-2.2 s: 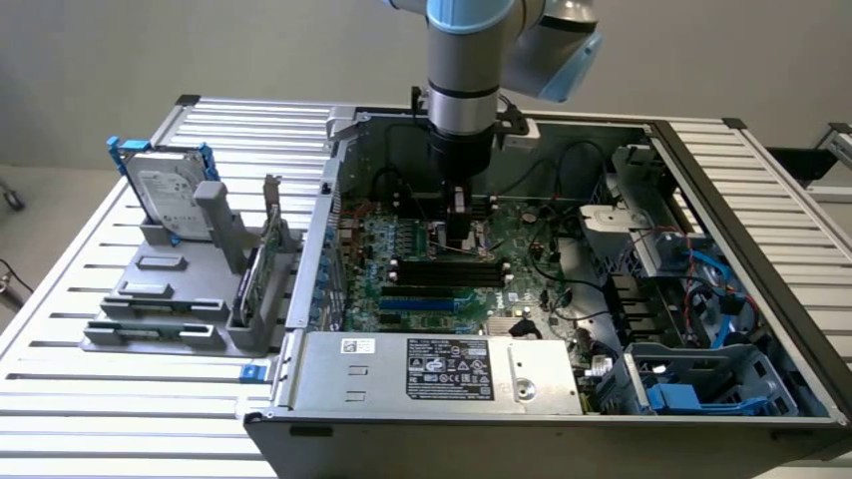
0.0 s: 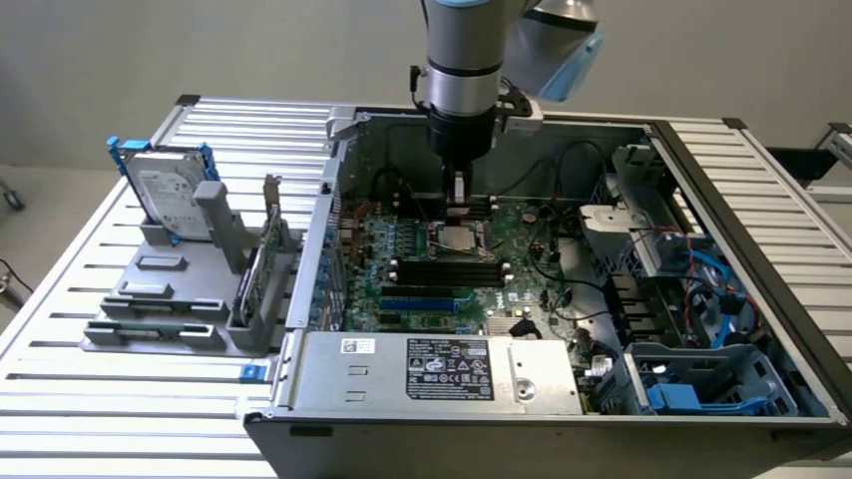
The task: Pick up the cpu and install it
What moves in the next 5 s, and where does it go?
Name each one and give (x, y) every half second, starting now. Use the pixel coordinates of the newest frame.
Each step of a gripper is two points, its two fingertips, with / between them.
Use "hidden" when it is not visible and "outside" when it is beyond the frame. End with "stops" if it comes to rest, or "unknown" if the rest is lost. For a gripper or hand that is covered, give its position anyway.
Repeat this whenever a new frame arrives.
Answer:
gripper: (453, 223)/(453, 223) (459, 218)/(459, 218) (471, 212)/(471, 212) (486, 206)/(486, 206) (498, 201)/(498, 201) (509, 200)/(509, 200) (521, 200)/(521, 200) (531, 200)/(530, 200) (532, 203)/(532, 203) (532, 208)/(532, 208) (531, 213)/(531, 213)

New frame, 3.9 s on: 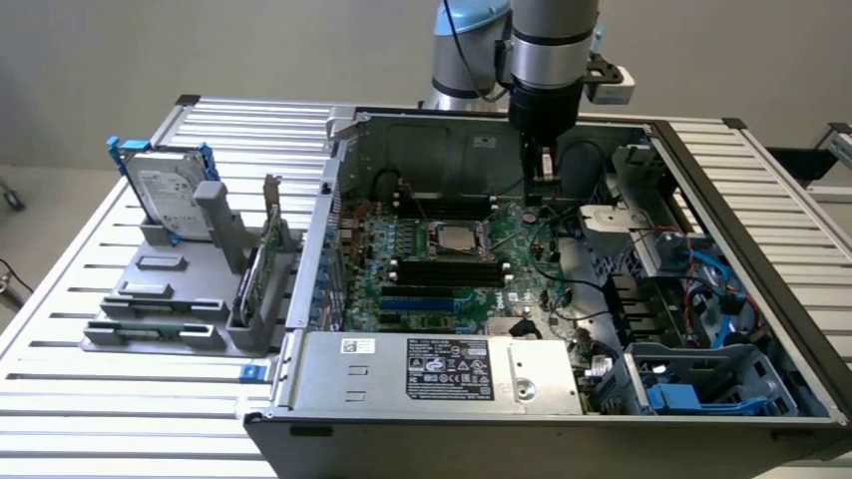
metal CPU socket load plate: (502, 242) (502, 242) (501, 241) (501, 240) (501, 239) (495, 233) (490, 227) (486, 225) (483, 223) stops
gripper: (532, 203)/(532, 202) (532, 207)/(532, 207) (531, 212)/(531, 212) (530, 216)/(530, 215) (528, 215)/(528, 215) (524, 214)/(524, 214) (518, 214)/(518, 214) (511, 215)/(510, 214) (503, 215)/(503, 215) (495, 215)/(495, 215) (489, 216)/(488, 215)

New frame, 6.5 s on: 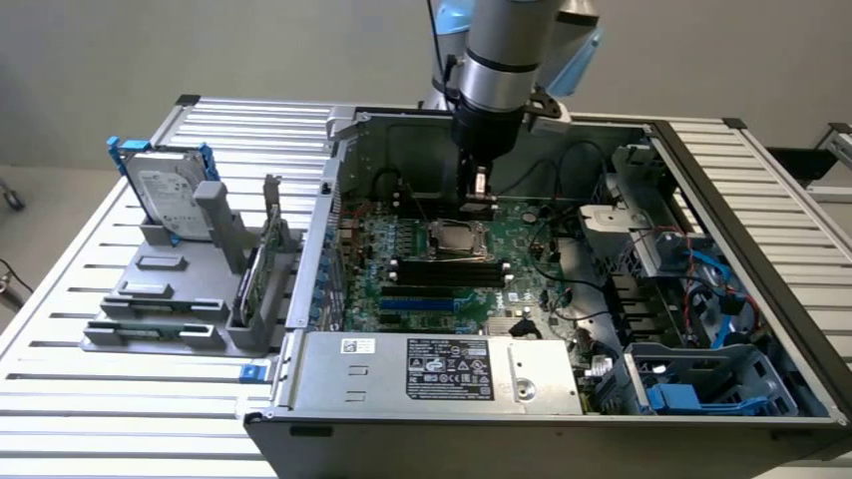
metal CPU socket load plate: (466, 224) (464, 225) (462, 227) (460, 228) (459, 230) (458, 231) (458, 232) stops
gripper: (463, 218)/(463, 218) (455, 219)/(455, 219) (447, 220)/(447, 219) (443, 222)/(443, 222) (441, 224)/(441, 223) (438, 224)/(438, 224) (437, 226)/(437, 225) (436, 228)/(436, 227) stops

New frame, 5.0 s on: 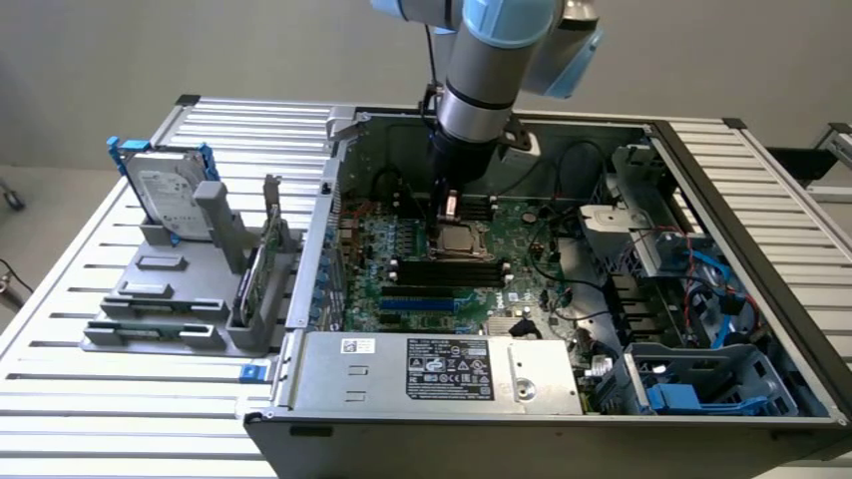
gripper: (433, 232)/(433, 232) (433, 234)/(433, 233) (432, 234)/(432, 234) (431, 231)/(431, 230) (427, 228)/(427, 227) (420, 225)/(420, 225) (414, 221)/(414, 221) (410, 215)/(410, 214) stops

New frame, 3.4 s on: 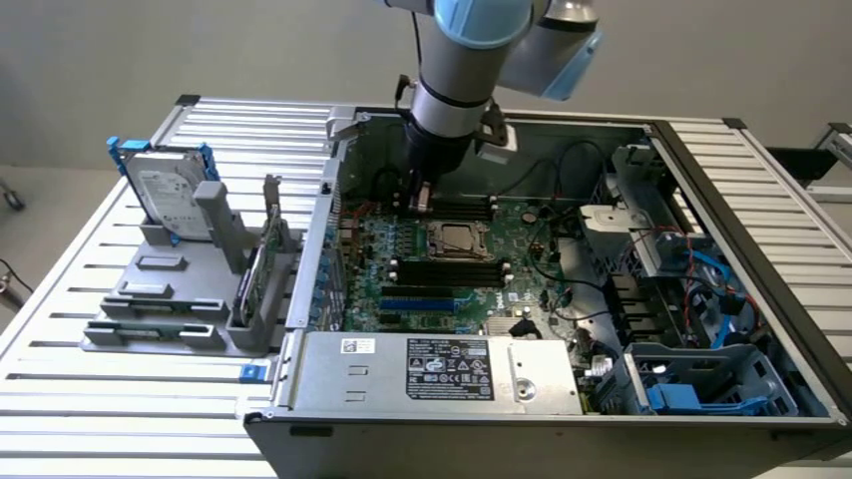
thin metal socket lever: (419, 209) (423, 208) (427, 208) (431, 207) (435, 206) (440, 207) stops
gripper: (410, 216)/(410, 216) (407, 211)/(407, 211) (407, 210)/(407, 210) (408, 209)/(408, 209) (409, 208)/(409, 208) (411, 208)/(411, 207) (414, 208)/(414, 208) (416, 208)/(416, 208) (418, 207)/(419, 206) stops

